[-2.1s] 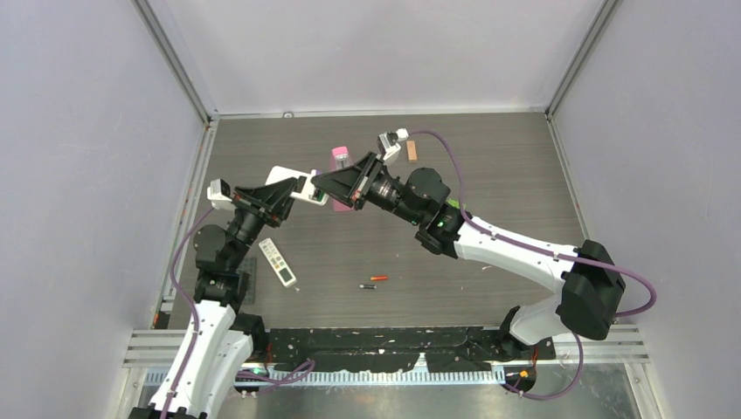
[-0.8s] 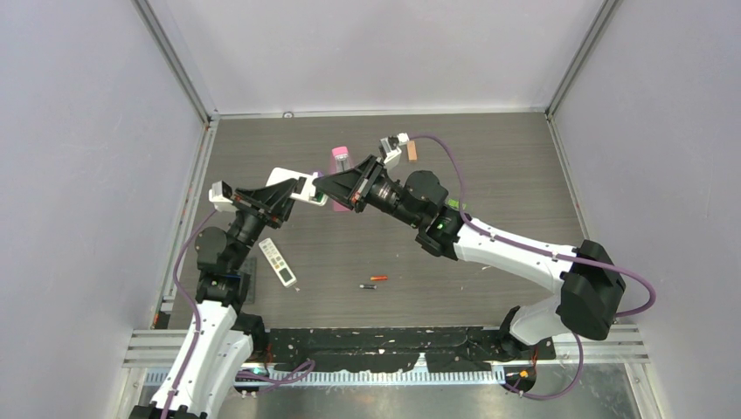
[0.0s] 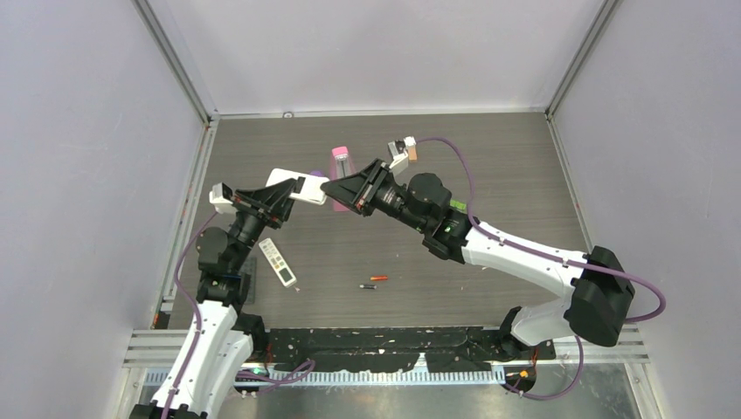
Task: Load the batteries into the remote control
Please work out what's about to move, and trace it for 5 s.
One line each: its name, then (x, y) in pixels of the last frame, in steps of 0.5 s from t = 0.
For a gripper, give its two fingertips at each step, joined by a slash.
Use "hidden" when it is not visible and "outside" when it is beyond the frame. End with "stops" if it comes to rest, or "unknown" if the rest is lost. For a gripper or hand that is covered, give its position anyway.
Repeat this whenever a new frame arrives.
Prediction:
large white remote control: (298, 186) (299, 190) (300, 190) (301, 191) (302, 192) (303, 193) (305, 196) (308, 202) stops
robot's left gripper: (296, 182)/(293, 179) (298, 185)/(295, 181) (297, 185)/(295, 182) (299, 186)/(296, 183) (300, 187)/(298, 183) (301, 187)/(298, 184) (303, 193)/(300, 189) (305, 198)/(303, 194) stops
robot's right gripper: (323, 186)/(324, 188) (321, 187)/(325, 193) (325, 195)/(335, 203) (322, 192)/(333, 201) (321, 197)/(327, 201) (323, 195)/(329, 199) (327, 193)/(334, 196) (323, 194)/(334, 201) (321, 203)/(330, 209) (331, 208)/(336, 212) (333, 210)/(337, 213)

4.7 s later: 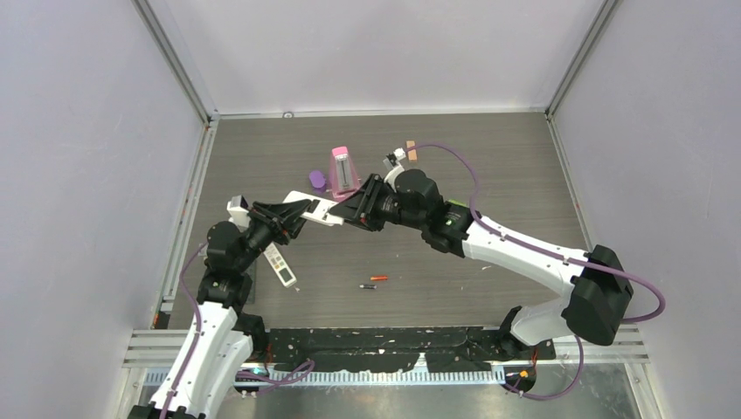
robot's right gripper: (333, 210)/(338, 214) (333, 208)/(336, 211) (333, 205)/(336, 209) (329, 199)/(332, 206) (327, 199)/(331, 208) (333, 204)/(337, 211) (337, 203)/(338, 205) (333, 195)/(334, 196) (327, 200)/(328, 202) stops

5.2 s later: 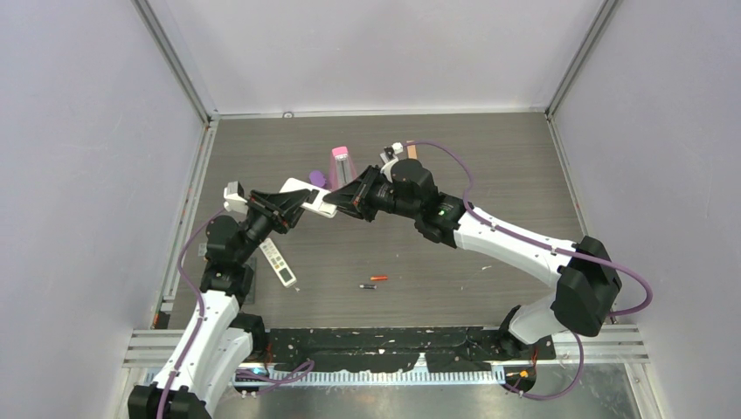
robot's right gripper: (326, 199)/(327, 201) (325, 199)/(327, 201) (324, 199)/(325, 200) (322, 197)/(323, 198) (325, 203)/(331, 209) (328, 206)/(334, 213) (329, 209)/(337, 216) (335, 218)/(341, 225) (335, 218)/(338, 220) stops

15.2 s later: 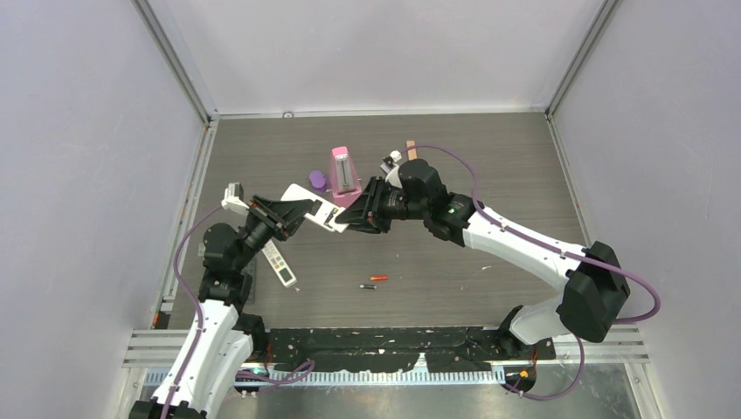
large white remote control: (315, 208) (314, 207) (313, 206) (313, 206) (315, 208) (322, 215) (324, 221) (321, 219) stops
robot's left gripper: (312, 203)/(311, 200) (311, 202)/(310, 199) (311, 200)/(309, 197) (311, 200)/(309, 197) (314, 202)/(314, 199) (320, 211)/(319, 207) stops

